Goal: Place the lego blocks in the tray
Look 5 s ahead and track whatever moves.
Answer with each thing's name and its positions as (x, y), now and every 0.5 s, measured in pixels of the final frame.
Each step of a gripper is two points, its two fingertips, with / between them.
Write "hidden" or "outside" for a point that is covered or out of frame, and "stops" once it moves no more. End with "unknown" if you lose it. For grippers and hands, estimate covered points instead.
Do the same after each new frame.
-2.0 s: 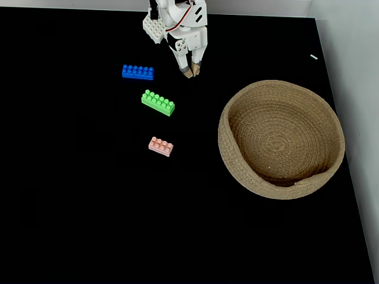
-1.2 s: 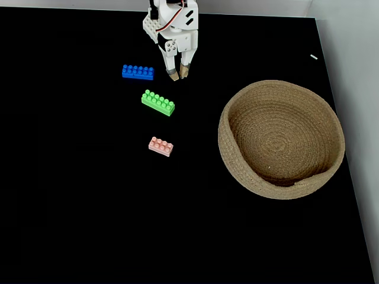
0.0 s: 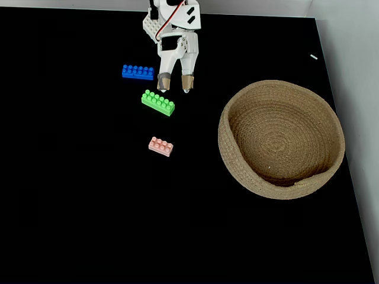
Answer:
green lego block: (158, 103) (158, 103) (158, 103) (158, 103) (158, 103) (158, 103) (158, 103) (158, 102) (165, 99) (216, 106) (267, 132)
white robot gripper: (163, 92)/(187, 92) (162, 81)/(186, 89) (173, 87)/(169, 89) (185, 75)/(182, 80) (148, 105)/(156, 107) (143, 104)/(165, 92) (147, 111)/(175, 91) (155, 116)/(176, 97) (173, 113)/(183, 105) (230, 110)/(236, 107) (271, 125)/(275, 121)

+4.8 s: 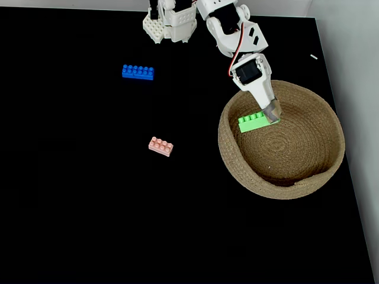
green lego block: (259, 121) (278, 149) (285, 143) (290, 138) (290, 138) (290, 138) (290, 142) stops
pink lego block: (160, 147) (160, 147) (160, 147) (166, 143) (195, 123) (223, 104) (267, 113) (272, 125) stops
blue lego block: (138, 72) (138, 72) (138, 72) (138, 72) (138, 72) (138, 72) (138, 72) (138, 72) (138, 72) (138, 72) (151, 78)
white robot gripper: (275, 122)/(277, 119) (264, 128)/(271, 124) (192, 146)/(212, 130) (142, 155)/(171, 132) (181, 133)/(199, 116) (221, 110)/(227, 101) (262, 115)/(266, 101) (217, 117)/(227, 97) (151, 103)/(166, 80) (117, 95)/(134, 67) (131, 100)/(149, 70)

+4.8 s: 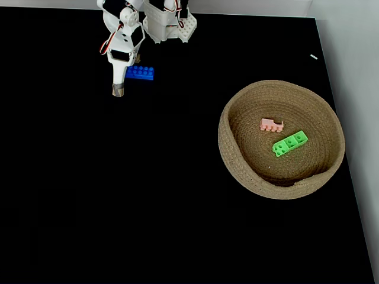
blue lego block: (138, 72) (170, 87) (201, 102) (232, 119) (261, 146) (268, 162) stops
white robot gripper: (118, 96)/(137, 63) (151, 106)/(166, 80) (185, 115)/(196, 98) (218, 124)/(225, 114) (245, 132)/(252, 124) (203, 122)/(207, 118) (180, 97)/(182, 94) (181, 89)/(182, 86) stops

